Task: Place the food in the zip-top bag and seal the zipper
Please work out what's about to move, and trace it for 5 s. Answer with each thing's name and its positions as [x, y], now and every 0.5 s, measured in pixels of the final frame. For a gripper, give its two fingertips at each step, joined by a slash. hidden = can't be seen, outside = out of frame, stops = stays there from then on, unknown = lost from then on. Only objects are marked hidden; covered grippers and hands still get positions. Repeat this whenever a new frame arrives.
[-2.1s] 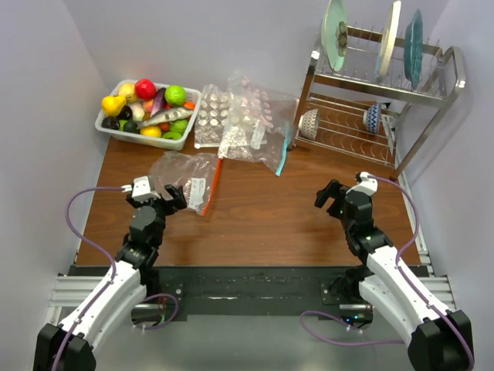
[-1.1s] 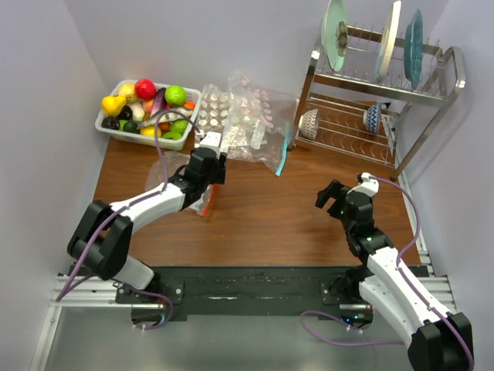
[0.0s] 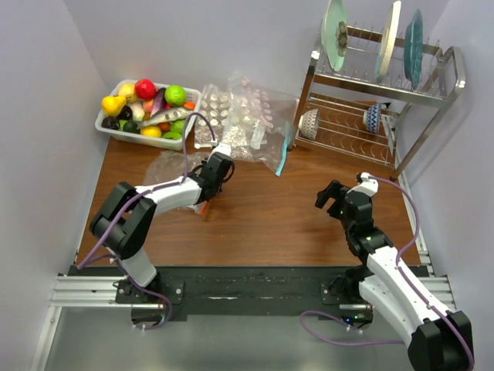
clear zip-top bag with orange zipper: [184, 180] [184, 180] [184, 180] [183, 180] [183, 179] [197, 174] [216, 171] [220, 172] [219, 176] [218, 179] [219, 181]
robot's left gripper: [206, 179]/[212, 180] [204, 178]/[211, 180] [204, 177]/[210, 178] [203, 177]/[209, 179] [205, 180]/[205, 180] [216, 166]/[216, 166] [234, 169]/[234, 169] [234, 166]/[234, 166] [235, 171]/[235, 171] [234, 174]/[234, 174] [236, 175]/[236, 175]
robot's right gripper: [319, 193]/[341, 202] [319, 193]/[341, 202] [319, 193]/[341, 202] [319, 193]/[341, 202] [319, 193]/[341, 202] [296, 194]/[310, 198] [255, 175]/[262, 175] [236, 179]/[244, 178] [239, 174]/[247, 174] [238, 169]/[247, 169] [240, 174]/[245, 174]

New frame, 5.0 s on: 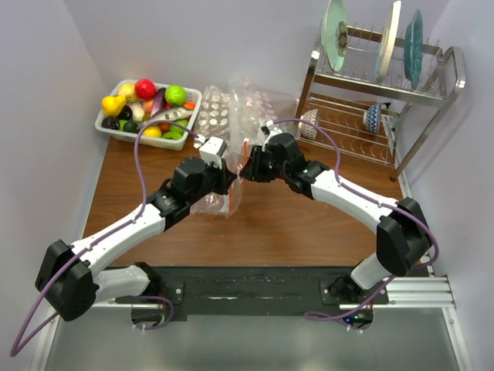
clear zip-top bag with orange zipper: [219, 181] [227, 183] [263, 170] [265, 179] [258, 181] [276, 180] [262, 189] [256, 189] [257, 185] [265, 182] [259, 193]
robot's left gripper: [235, 175]/[235, 175] [231, 176]/[231, 176] [255, 169]/[255, 169] [266, 179]/[266, 179] [258, 173]/[258, 173] [275, 182]/[275, 182] [244, 183]/[244, 183] [233, 181]/[233, 181] [230, 181]/[230, 181] [252, 184]/[252, 184] [223, 192]/[223, 192]
robot's right gripper: [240, 174]/[245, 174] [252, 176]/[252, 176] [281, 153]/[281, 153] [288, 162]/[288, 162] [282, 166]/[282, 166] [305, 159]/[305, 159] [273, 167]/[273, 167] [264, 170]/[267, 170] [251, 165]/[251, 165] [263, 145]/[263, 145] [243, 176]/[243, 176]

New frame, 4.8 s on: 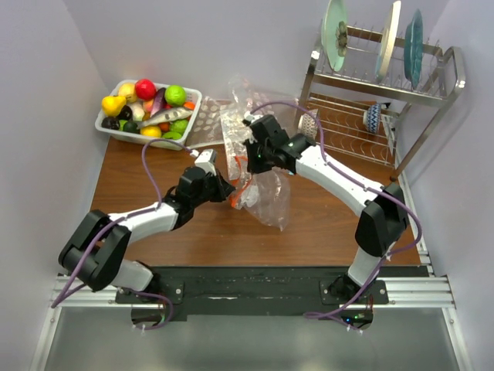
clear zip-top bag with orange zipper: [262, 192] [252, 194] [256, 194] [262, 191] [263, 190] [261, 188] [261, 188] [261, 188] [262, 188] [263, 189] [259, 187]
gray toy fish: [167, 117] [167, 117] [167, 117] [167, 117] [167, 117] [167, 117] [167, 116] [168, 115] [168, 112] [169, 107] [191, 118]
robot's left gripper: [234, 187]/[234, 187] [213, 190]/[213, 190] [204, 189]/[216, 188] [190, 157]/[210, 154] [150, 123]/[174, 113] [136, 119]/[154, 104] [158, 127]/[170, 108] [168, 128]/[176, 107] [169, 115]/[172, 103] [167, 106]/[170, 100] [182, 103]/[187, 99]

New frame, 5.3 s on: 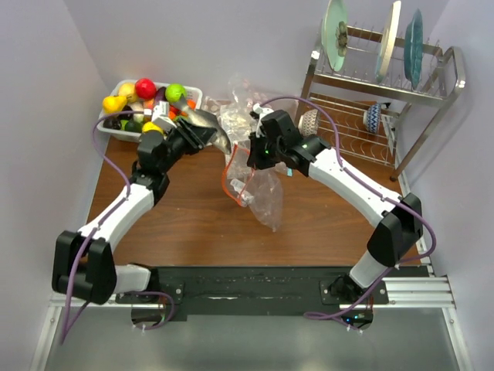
gray toy fish: [207, 126] [225, 153] [237, 167] [252, 179] stops
round bright green fruit: [175, 94] [175, 94] [175, 94] [175, 94] [175, 94] [175, 94] [175, 94] [175, 94] [176, 91] [175, 77] [192, 101]
robot's left gripper: [209, 131]/[215, 129] [226, 159]/[232, 160] [238, 173]/[250, 176] [231, 160]/[257, 165] [202, 158]/[227, 159] [176, 137]/[203, 132] [166, 104]/[189, 96] [163, 101]/[183, 92] [172, 99]/[183, 93] [169, 91]/[183, 84] [181, 108]/[194, 101]

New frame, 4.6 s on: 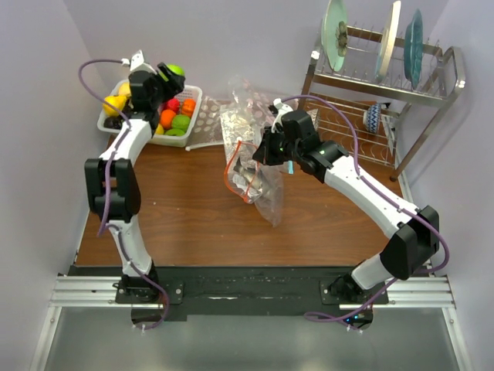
round bright green fruit: [174, 75] [195, 106] [226, 140] [242, 163] [258, 180] [271, 194] [273, 200] [273, 199] [269, 199] stops
purple eggplant: hidden [160, 103] [160, 103] [160, 103] [160, 103] hidden hidden [160, 103] [160, 103] [158, 90] [164, 89]
robot's left gripper: [168, 86]/[182, 78] [190, 116]/[204, 110] [221, 151]/[235, 149] [233, 170]/[248, 170] [235, 173]/[257, 175] [199, 138]/[225, 138] [154, 117]/[181, 107] [142, 103]/[166, 94] [148, 113]/[169, 107] [159, 110]/[167, 108] [159, 92]/[167, 89]

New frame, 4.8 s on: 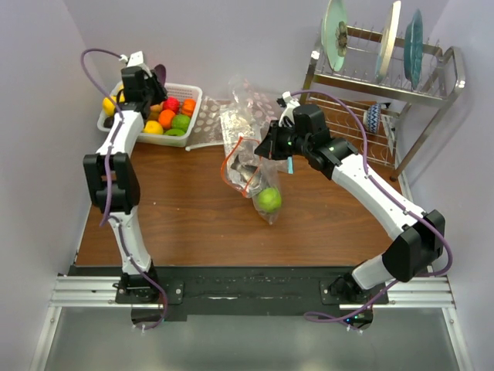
purple eggplant: [157, 81] [177, 107] [196, 132] [214, 154] [229, 157] [249, 165] [265, 181] stops
robot's left gripper: [156, 93]/[165, 91] [177, 101]/[185, 98] [204, 142]/[211, 143] [204, 169]/[212, 170] [223, 168]/[231, 170] [231, 165]/[249, 171] [216, 150]/[238, 155] [182, 125]/[207, 123] [157, 113]/[179, 106] [163, 120]/[183, 115] [171, 124]/[188, 119]

